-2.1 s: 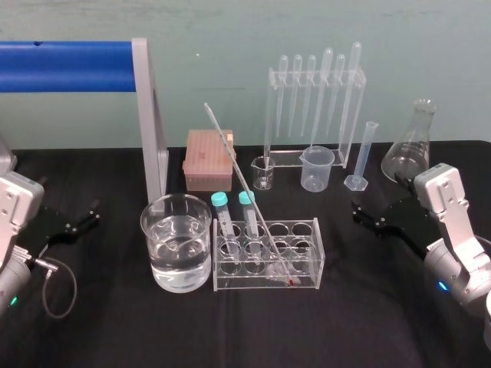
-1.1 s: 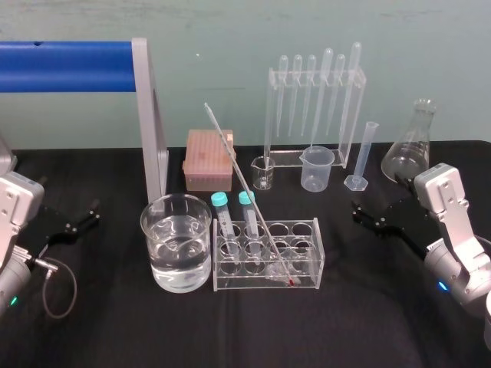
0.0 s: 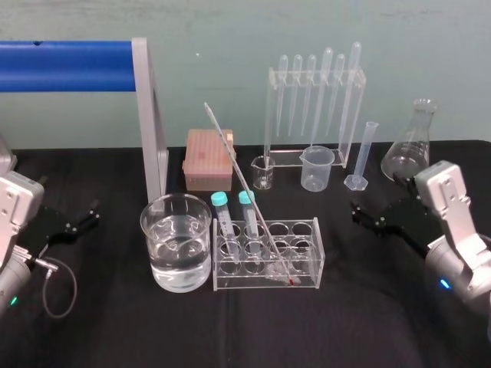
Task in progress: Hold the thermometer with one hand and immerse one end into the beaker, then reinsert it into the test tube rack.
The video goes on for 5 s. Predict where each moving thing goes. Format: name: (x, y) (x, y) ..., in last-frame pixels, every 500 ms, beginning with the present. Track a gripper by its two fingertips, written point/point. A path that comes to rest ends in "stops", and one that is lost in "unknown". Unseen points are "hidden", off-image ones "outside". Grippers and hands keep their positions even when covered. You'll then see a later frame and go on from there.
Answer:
glass thermometer with red tip: (249, 194) (249, 194) (249, 194) (249, 194) (249, 194) (248, 191) (247, 179) (246, 166) (249, 112) (247, 49) (168, 63)
robot's right gripper: (352, 197)/(392, 174) (316, 165)/(351, 145) (230, 165)/(260, 140) (200, 158)/(231, 134) (195, 159)/(227, 134) (201, 153)/(221, 138) (211, 148)/(216, 144) (214, 130)/(217, 128) (250, 66)/(253, 64) outside outside

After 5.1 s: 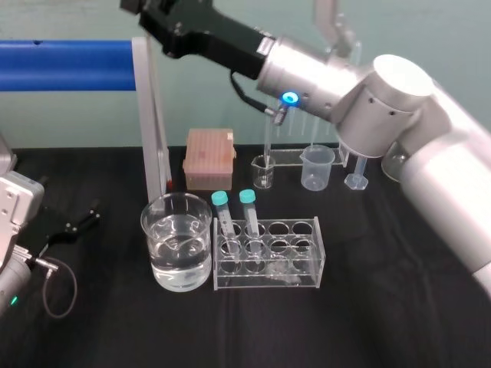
glass thermometer with red tip: (149, 69) (150, 122) (158, 179) (159, 179) (159, 180) (160, 180) (161, 181) (163, 182) stops
robot's right gripper: outside (120, 77)/(122, 75) (126, 129)/(128, 127) (128, 132)/(130, 130) (126, 132)/(128, 130) (128, 131)/(130, 129) (130, 131)/(132, 129) (130, 134)/(132, 132) (130, 136)/(132, 133) stops

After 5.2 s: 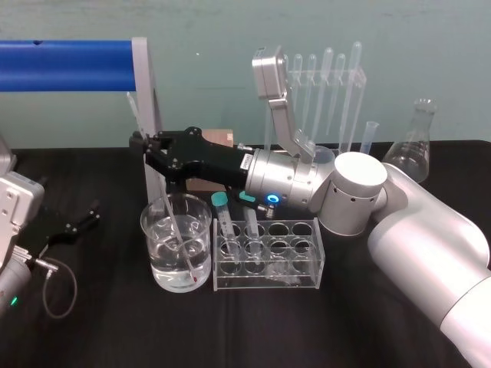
glass thermometer with red tip: (162, 186) (163, 187) (163, 188) (163, 189) (162, 189) (162, 189) (162, 163) (183, 98) (257, 75) (273, 120) (271, 161)
robot's right gripper: (130, 140)/(131, 138) (130, 141)/(132, 138) (131, 141)/(133, 139) (130, 143)/(132, 140) (130, 143)/(132, 140) (130, 143)/(131, 140) (129, 142)/(131, 140) (147, 11)/(150, 8) outside (275, 70)/(277, 68) (249, 114)/(251, 111)

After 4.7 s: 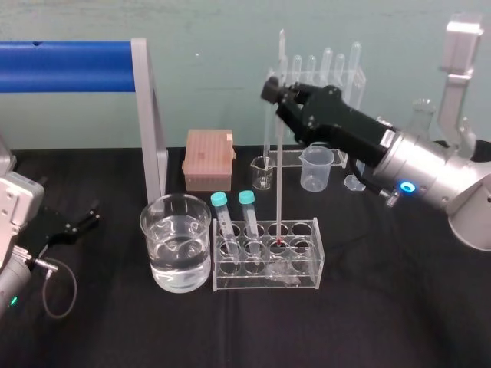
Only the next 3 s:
glass thermometer with red tip: (280, 138) (265, 176) (264, 189) (258, 193) (248, 195) stops
robot's right gripper: (264, 85)/(266, 82) (242, 127)/(244, 125) (237, 142)/(239, 140) (237, 143)/(239, 141) (228, 148)/(241, 134) (269, 95)/(301, 76) (350, 137)/(392, 129)

